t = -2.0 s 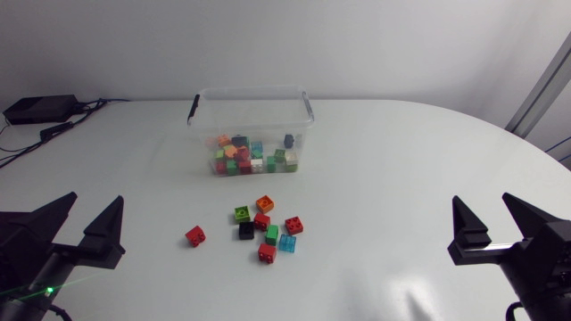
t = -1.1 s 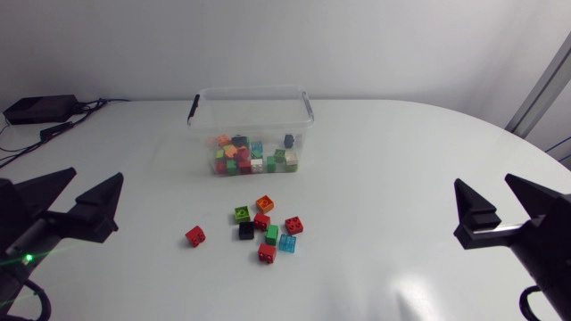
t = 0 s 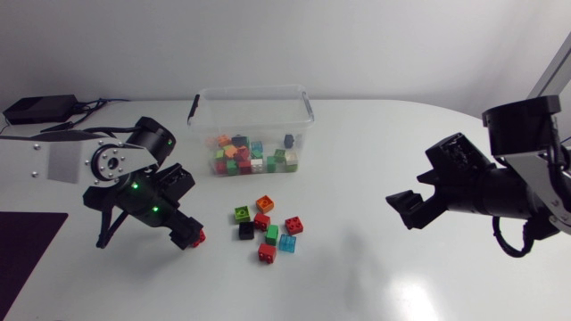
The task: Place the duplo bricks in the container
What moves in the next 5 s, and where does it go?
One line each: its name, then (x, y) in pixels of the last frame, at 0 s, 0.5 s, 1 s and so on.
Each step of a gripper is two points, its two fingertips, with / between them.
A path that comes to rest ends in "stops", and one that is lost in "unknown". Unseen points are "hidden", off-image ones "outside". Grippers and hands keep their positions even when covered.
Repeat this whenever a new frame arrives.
red duplo brick: (195, 236) hidden hidden (197, 200) (202, 136) (205, 110) (213, 92) (223, 74) (286, 147) stops
red duplo brick: (294, 226) (294, 226) (294, 226) (294, 226) (294, 226) (293, 226) (301, 209) (312, 189) (295, 115) (274, 84) (269, 119)
robot's left gripper: (175, 225)/(198, 245) (185, 231)/(202, 247) (192, 240)/(198, 246) (196, 207)/(202, 213) (204, 138)/(210, 143) (204, 113)/(211, 117) (216, 105)/(223, 108) (223, 79)/(232, 82) (205, 96)/(233, 106) (192, 153)/(215, 177) (200, 179)/(218, 208)
robot's right gripper: (383, 206)/(416, 185) (354, 228)/(378, 201) (330, 236)/(347, 206) (315, 244)/(318, 211) (307, 243)/(303, 212) (297, 243)/(292, 222) (304, 239)/(301, 229) (314, 204)/(311, 193) (293, 130)/(296, 119) (269, 97)/(276, 89) (257, 97)/(266, 89)

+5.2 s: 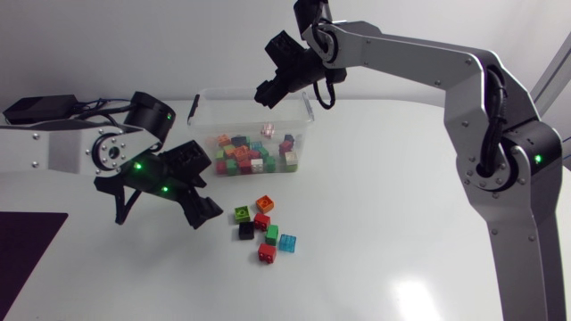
red duplo brick: (268, 130) (272, 138) (276, 144) (276, 144) (276, 144) hidden hidden hidden (276, 144) stops
lime green duplo brick: (242, 214) (242, 214) (242, 214) (242, 214) (236, 208) (212, 187) (199, 160) (203, 121) (212, 108) (219, 126) (226, 143)
orange duplo brick: (265, 203) (265, 203) (265, 203) (264, 204) (264, 204) (265, 205) (268, 206) (278, 185) (281, 151) (271, 123) (261, 96)
robot's left gripper: (205, 189)/(222, 218) (218, 202)/(230, 232) (233, 200)/(242, 229) (242, 209)/(247, 226) (244, 216)/(246, 226) (217, 196)/(221, 206) (202, 167)/(207, 178) (204, 111)/(212, 119) (214, 94)/(223, 100) (207, 86)/(233, 101) (194, 117)/(219, 143)
robot's right gripper: (254, 103)/(270, 90) (280, 110)/(301, 89) (290, 186)/(308, 160) (278, 216)/(296, 190) (260, 213)/(281, 194) (256, 214)/(276, 198) (259, 214)/(268, 207) (273, 195)/(282, 189) (283, 159)/(293, 153) (273, 109)/(284, 104) (256, 95)/(266, 90)

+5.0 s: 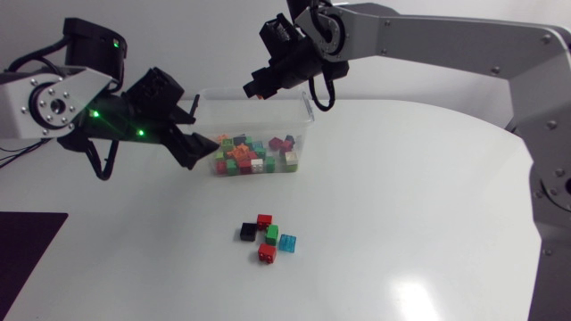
orange duplo brick: (260, 93) (263, 120) (274, 151) stops
black duplo brick: (248, 232) (248, 232) (248, 232) (247, 231) (239, 224) (227, 214) (221, 184) (221, 119) (229, 94) (234, 122) (236, 138)
translucent blue duplo brick: (287, 243) (287, 243) (287, 243) (287, 243) (287, 243) (287, 243) (290, 236) (303, 204) (302, 161) (288, 121) (274, 92)
robot's left gripper: (196, 124)/(220, 152) (224, 187)/(234, 224) (241, 213)/(244, 249) (254, 220)/(254, 243) (247, 239)/(246, 251) (235, 212)/(234, 225) (227, 183)/(229, 197) (222, 113)/(228, 123) (228, 83)/(236, 89) (201, 69)/(231, 87) (187, 94)/(218, 118)
robot's right gripper: (254, 96)/(264, 91) (252, 106)/(274, 95) (279, 109)/(307, 89) (311, 221)/(325, 189) (294, 258)/(303, 223) (289, 264)/(296, 238) (288, 254)/(290, 246) (303, 220)/(306, 213) (301, 175)/(305, 168) (288, 118)/(294, 112) (270, 108)/(276, 104)

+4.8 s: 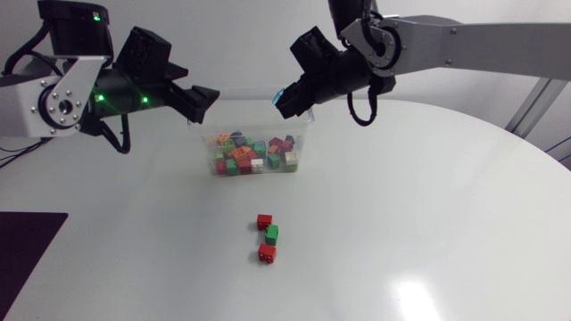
translucent blue duplo brick: (280, 97) (265, 84) (267, 136) stops
red duplo brick: (264, 222) (264, 222) (264, 222) (264, 222) (264, 222) (261, 220) (238, 200) (214, 172) (201, 155) (203, 112) (232, 114)
robot's left gripper: (190, 77)/(222, 100) (185, 105)/(216, 132) (222, 152)/(242, 188) (242, 193)/(251, 229) (259, 205)/(263, 239) (268, 220)/(269, 232) (240, 201)/(242, 210) (217, 169)/(220, 178) (205, 158)/(208, 168) (200, 99)/(206, 106) (223, 94)/(229, 100)
robot's right gripper: (277, 111)/(282, 106) (262, 93)/(268, 90) (259, 95)/(283, 81) (305, 132)/(328, 107) (310, 203)/(328, 171) (300, 241)/(312, 208) (277, 241)/(292, 211) (265, 242)/(281, 214) (269, 242)/(280, 223) (275, 233)/(281, 223) (277, 182)/(284, 173)

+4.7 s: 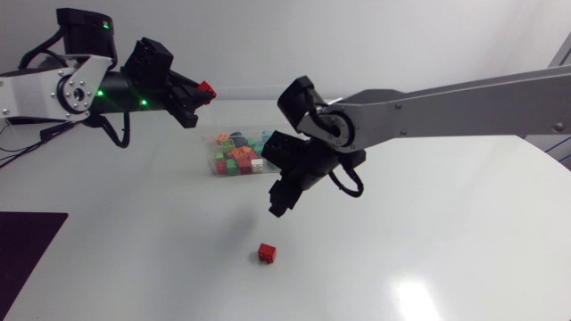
red duplo brick: (205, 92) (249, 128) (268, 145) (269, 146) hidden hidden hidden hidden hidden hidden hidden
green duplo brick: hidden hidden (265, 92) (258, 93) (259, 117) (267, 148) hidden hidden hidden (267, 148) (267, 149)
red duplo brick: (267, 253) (267, 253) (267, 253) (267, 253) (267, 253) (267, 253) (266, 253) (261, 250) (253, 212) (242, 128) (240, 94)
robot's left gripper: (209, 94)/(215, 100) (222, 93)/(238, 106) (196, 75)/(225, 98) (208, 116)/(230, 149) (233, 178)/(250, 214) (238, 215)/(262, 242) (248, 244)/(278, 266) (259, 251)/(274, 261) (246, 228)/(258, 235) (238, 121)/(250, 125) (237, 86)/(249, 90)
robot's right gripper: (273, 207)/(280, 198) (278, 160)/(286, 152) (267, 96)/(276, 90) (252, 91)/(261, 86) (255, 99)/(280, 87) (279, 86)/(309, 73) (310, 89)/(343, 77) (328, 97)/(361, 85) (329, 105)/(361, 93) (341, 147)/(372, 130) (349, 183)/(378, 162)

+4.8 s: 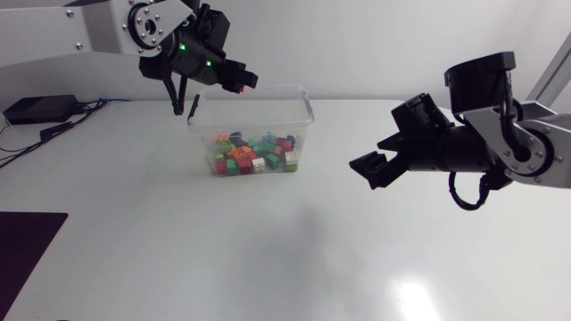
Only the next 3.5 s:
red duplo brick: (236, 86) (246, 108) (256, 129) (260, 138) stops
robot's left gripper: (233, 84)/(245, 88) (225, 78)/(252, 90) (179, 35)/(217, 55) (127, 49)/(174, 71) (85, 86)/(139, 107) (62, 126)/(120, 145) (57, 161)/(114, 173) (71, 193)/(120, 197)
robot's right gripper: (347, 171)/(376, 151) (358, 178)/(388, 155) (396, 151)/(438, 127) (432, 150)/(484, 126) (450, 164)/(507, 142) (462, 184)/(524, 165) (457, 194)/(516, 182) (447, 199)/(499, 196)

